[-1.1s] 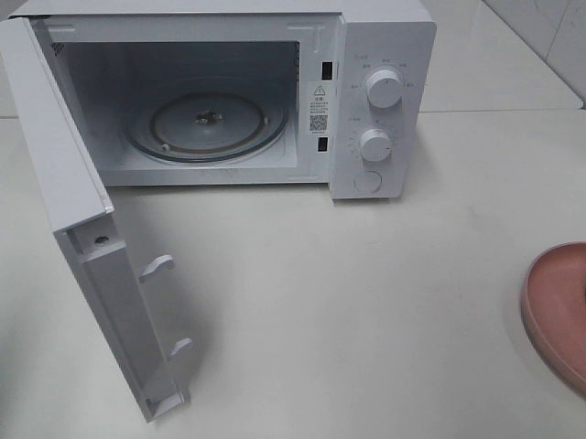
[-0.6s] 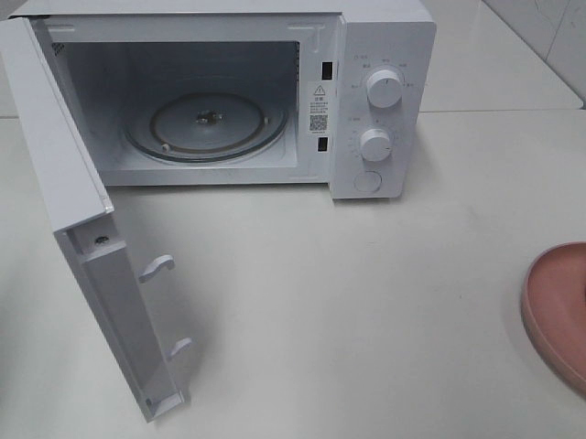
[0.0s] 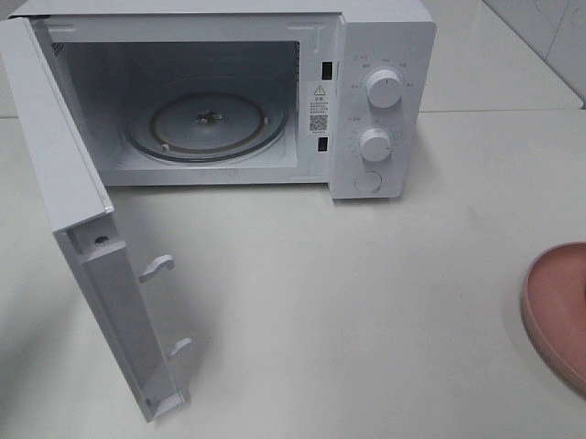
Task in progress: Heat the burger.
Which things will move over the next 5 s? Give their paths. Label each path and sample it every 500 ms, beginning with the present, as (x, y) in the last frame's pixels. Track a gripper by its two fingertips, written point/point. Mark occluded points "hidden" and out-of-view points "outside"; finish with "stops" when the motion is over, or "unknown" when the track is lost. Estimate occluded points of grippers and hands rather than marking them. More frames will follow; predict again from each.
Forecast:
white microwave door: (81, 198) (86, 197) (120, 184) (159, 162) (178, 141) (184, 124) (186, 117) stops
black robot gripper: outside (49, 178)/(34, 234) (97, 177)/(83, 233) (162, 151)/(161, 197) (226, 129)/(241, 164) (266, 108)/(293, 133) (285, 101)/(316, 119) (299, 102)/(331, 116) (303, 150)/(326, 168) (296, 252)/(299, 283) (50, 215)/(141, 229)

